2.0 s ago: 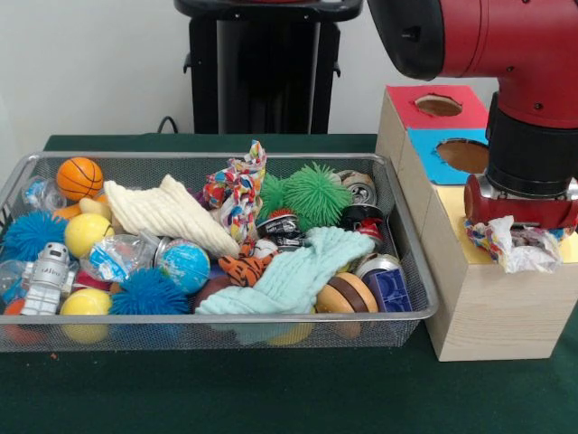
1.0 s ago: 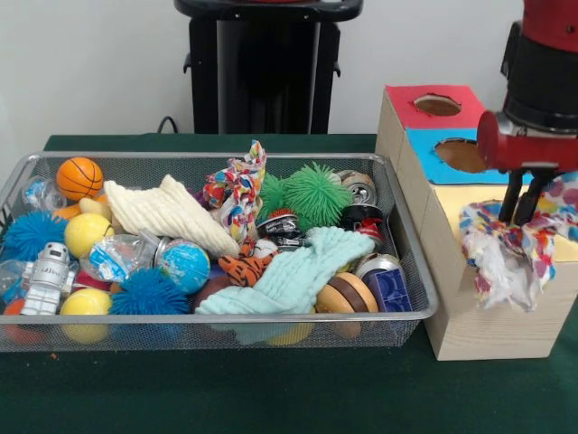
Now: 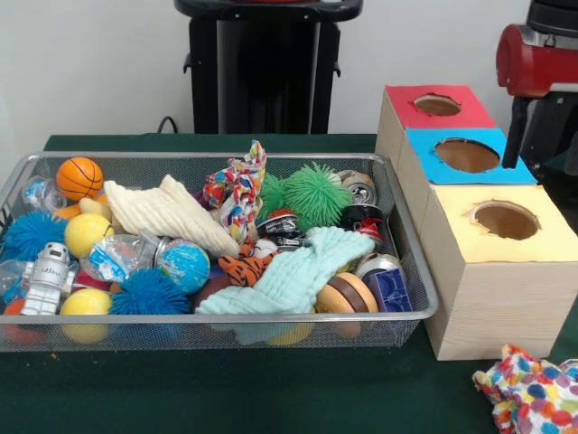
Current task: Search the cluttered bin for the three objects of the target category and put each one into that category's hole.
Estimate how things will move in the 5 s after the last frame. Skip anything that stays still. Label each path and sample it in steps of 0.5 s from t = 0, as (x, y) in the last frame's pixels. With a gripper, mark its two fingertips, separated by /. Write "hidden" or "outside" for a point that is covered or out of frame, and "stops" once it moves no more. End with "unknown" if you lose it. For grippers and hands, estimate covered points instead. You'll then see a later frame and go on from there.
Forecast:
black two-finger gripper: (508, 166)/(572, 174) (500, 172)/(564, 178) (521, 200)/(576, 206) (554, 278)/(576, 283) (536, 385)/(576, 390) (503, 429)/(557, 432) (502, 428)/(518, 429) (486, 399)/(510, 405) (481, 383)/(538, 390) (501, 380)/(560, 385) (528, 376)/(576, 381)

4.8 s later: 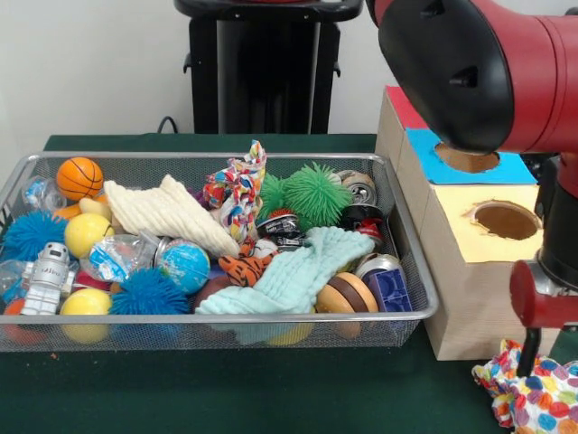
crumpled polka-dot paper: (536, 392) (536, 392) (536, 392) (538, 398) (538, 401) (561, 335) hidden hidden (548, 150) (512, 170) (514, 212)
black two-finger gripper: (522, 377)/(576, 382) (537, 374)/(576, 380) (527, 374)/(576, 382) (533, 392)/(559, 396) (539, 391)/(557, 395) (570, 313)/(574, 318) outside outside outside (503, 144)/(524, 147) (508, 188)/(530, 191)

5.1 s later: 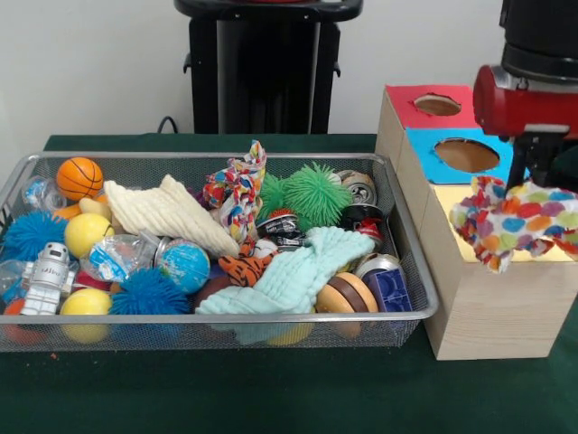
crumpled polka-dot paper: (516, 221) (516, 235) (512, 222) (514, 222) (515, 230) (516, 235) (517, 233) (517, 229) stops
black two-finger gripper: (511, 198)/(533, 201) (502, 227)/(519, 229) (498, 201)/(517, 203) (496, 218)/(513, 221) (491, 258)/(507, 261) (491, 269)/(506, 272) (487, 263)/(514, 267) (488, 239)/(528, 244) (508, 186)/(558, 192) (535, 134)/(576, 141) (564, 133)/(576, 140)

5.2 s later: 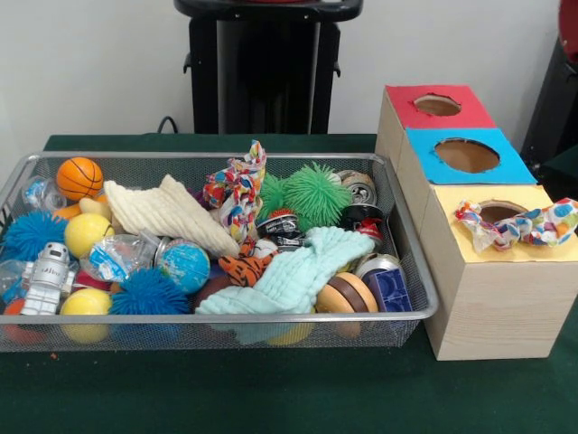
black two-finger gripper: (576, 140)/(576, 146) outside (576, 261)/(576, 265) (564, 300)/(572, 302) (524, 275)/(541, 278) (518, 233)/(535, 237) (521, 227)/(539, 230) (515, 241)/(534, 244) (501, 247)/(520, 250) (477, 228)/(493, 231) (476, 225)/(492, 229)

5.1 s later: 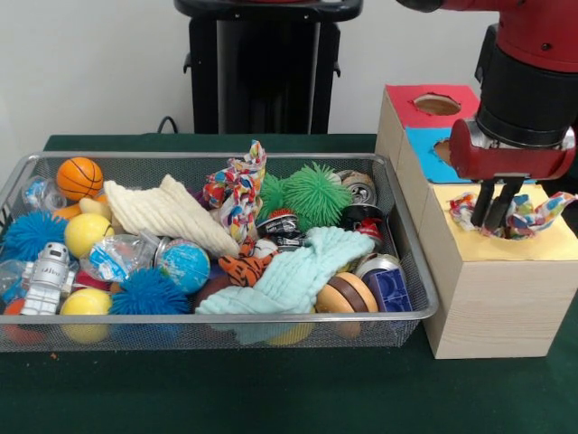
black two-finger gripper: (476, 224)/(491, 229) (492, 232)/(508, 237) (503, 243)/(519, 245) (502, 245)/(518, 247) (500, 249)/(517, 250) (499, 247)/(516, 250) (499, 247)/(515, 250) (499, 246)/(516, 249) (501, 249)/(518, 250) (461, 310)/(478, 312) (394, 410)/(412, 413)

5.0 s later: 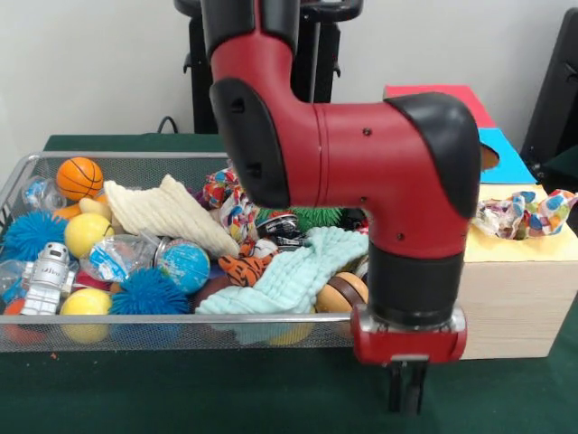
black two-finger gripper: (394, 410)/(412, 413) (457, 354)/(476, 356) outside outside (468, 165)/(515, 168) (328, 181)/(392, 182) (251, 194)/(327, 194) (228, 187)/(294, 187) (194, 188)/(257, 190) (181, 199)/(240, 200) (202, 199)/(256, 197)

